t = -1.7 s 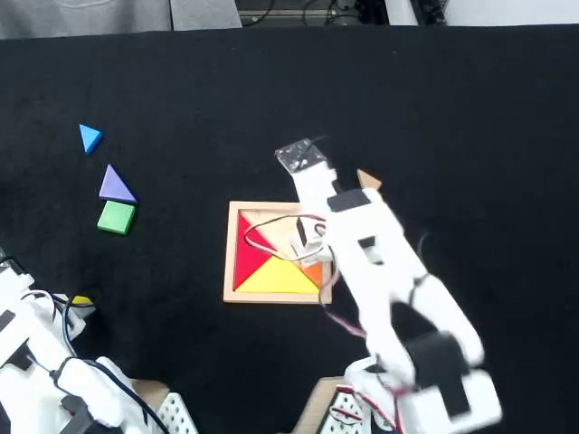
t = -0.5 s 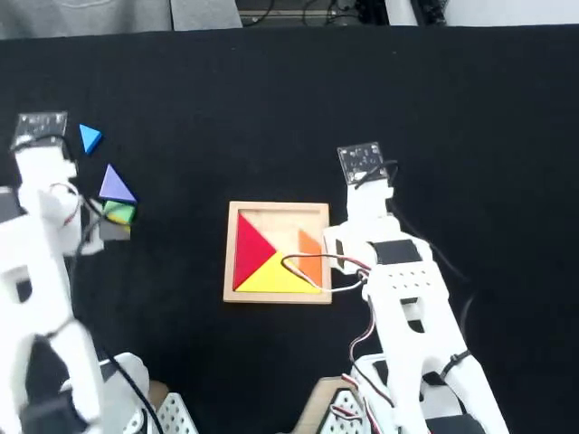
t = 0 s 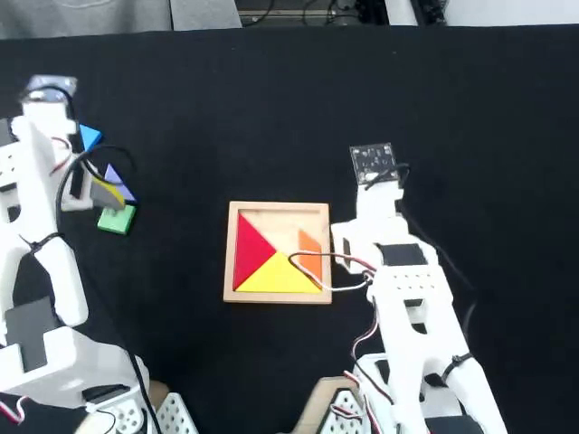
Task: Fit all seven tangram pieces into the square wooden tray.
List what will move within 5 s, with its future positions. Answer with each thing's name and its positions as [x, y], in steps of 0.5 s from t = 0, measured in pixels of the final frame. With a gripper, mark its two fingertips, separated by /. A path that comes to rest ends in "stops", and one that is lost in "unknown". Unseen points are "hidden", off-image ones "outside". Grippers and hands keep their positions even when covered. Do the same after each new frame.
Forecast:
left gripper: [123, 206]/[89, 204] [117, 180]/[86, 184] [111, 154]/[83, 165] [105, 128]/[80, 145] [108, 131]/[82, 147] [110, 134]/[83, 148] [109, 133]/[84, 147] [108, 133]/[85, 147] [110, 131]/[84, 142] [114, 119]/[84, 138] [111, 117]/[84, 141]

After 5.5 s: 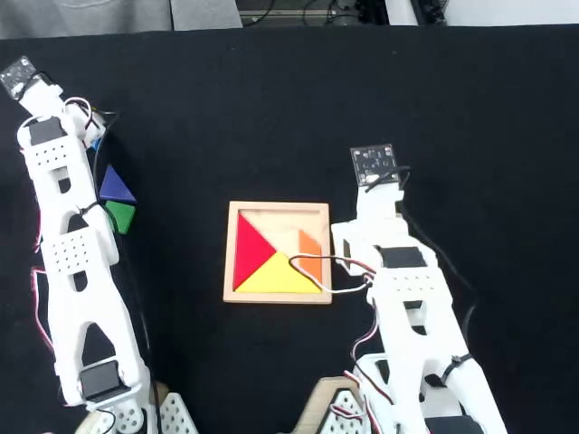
blue triangle: [91, 143] [91, 146] [90, 157] [90, 169] [88, 175] [86, 179] [81, 181] hidden hidden hidden hidden
left gripper: [104, 126]/[83, 146] [102, 130]/[83, 148] [102, 140]/[82, 154] [98, 146]/[74, 155] [99, 157]/[70, 161] [100, 168]/[69, 172] [100, 177]/[68, 179] [91, 195]/[62, 190] [90, 196]/[64, 189] [91, 191]/[68, 187] [107, 191]/[88, 186]

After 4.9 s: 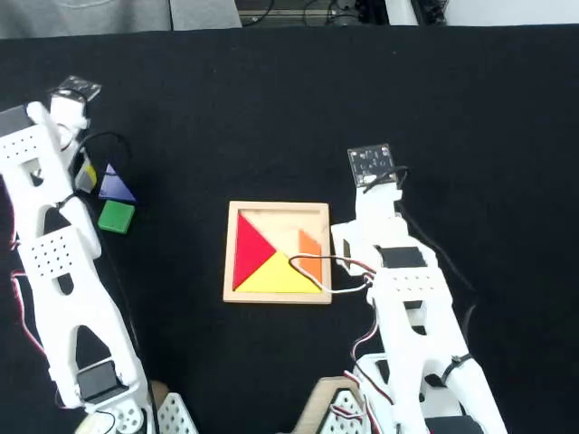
blue triangle: hidden hidden hidden hidden hidden [274, 227] hidden [257, 219] stops
left gripper: [92, 188]/[72, 184] [167, 205]/[153, 193] [230, 221]/[221, 203] [249, 230]/[243, 213] [258, 239]/[255, 219] [262, 246]/[260, 223] [282, 243]/[271, 223] [273, 224]/[256, 213] [257, 214]/[240, 203] [184, 191]/[152, 190] [141, 190]/[100, 191]
right gripper: [363, 270]/[383, 268] [388, 269]/[409, 270] [410, 268]/[430, 271] stops

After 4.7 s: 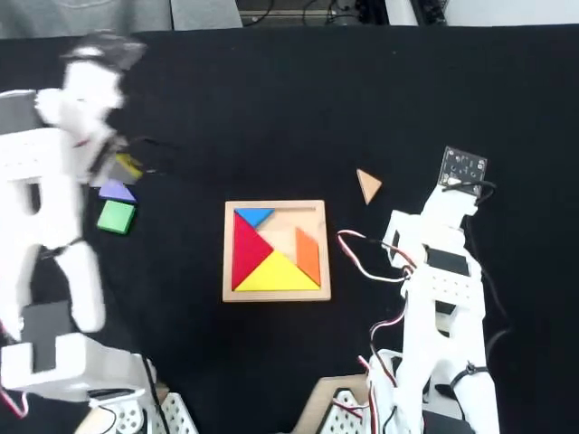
green square: [117, 217] [117, 217] [117, 217] [116, 217] [110, 216] [106, 216] [108, 217] [108, 217] [110, 222] [104, 223] [175, 228]
left gripper: [139, 178]/[98, 184] [143, 197]/[102, 195] [143, 210]/[105, 202] [140, 215]/[102, 205] [134, 217]/[97, 208] [128, 223]/[92, 212] [136, 221]/[95, 215] [138, 224]/[94, 222] [135, 221]/[97, 220] [129, 222]/[91, 218] [196, 231]/[162, 221]

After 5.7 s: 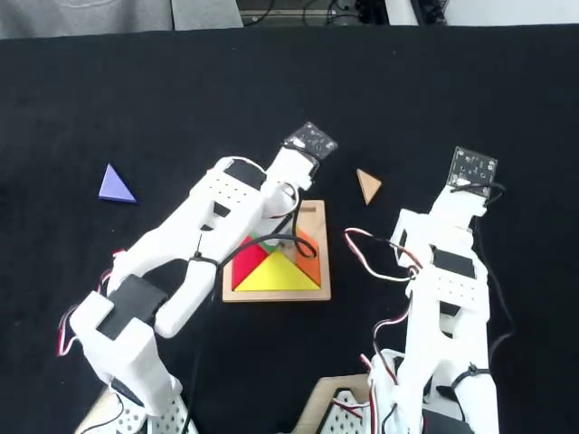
blue triangle: hidden hidden hidden hidden hidden [255, 216] [255, 216] hidden hidden hidden [242, 219]
left gripper: [286, 242]/[256, 226] [293, 237]/[261, 223] [299, 234]/[261, 223] [293, 227]/[259, 220] [289, 223]/[258, 221] [278, 217]/[251, 221] [282, 207]/[251, 217] [289, 205]/[254, 218] [284, 214]/[251, 222] [252, 194]/[212, 200] [213, 186]/[162, 188]

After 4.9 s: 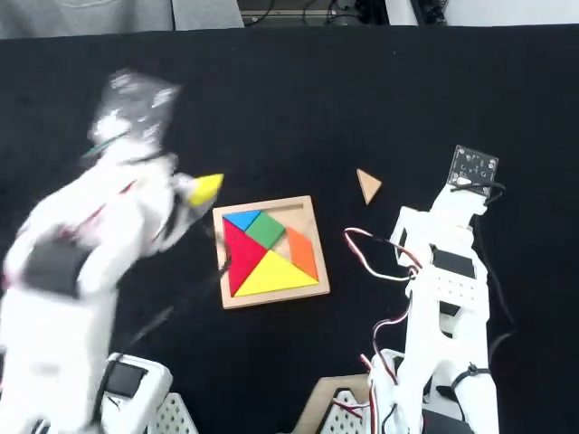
tan triangle: [368, 185] [368, 185] [368, 185] [368, 185] [368, 185] [369, 186] [379, 189] [388, 192] [401, 194] [390, 194] [346, 192]
left gripper: [223, 175]/[175, 179] [156, 234]/[87, 229] [125, 204]/[72, 219] [178, 226]/[128, 230] stops
right gripper: [418, 268]/[439, 273] [415, 272]/[436, 276] [407, 269]/[429, 271] [387, 242]/[411, 241] [369, 200]/[396, 199] [361, 184]/[390, 183] [369, 185]/[397, 186] [381, 185]/[409, 187] [395, 188]/[414, 192] [384, 188]/[401, 191] [340, 186]/[357, 186]

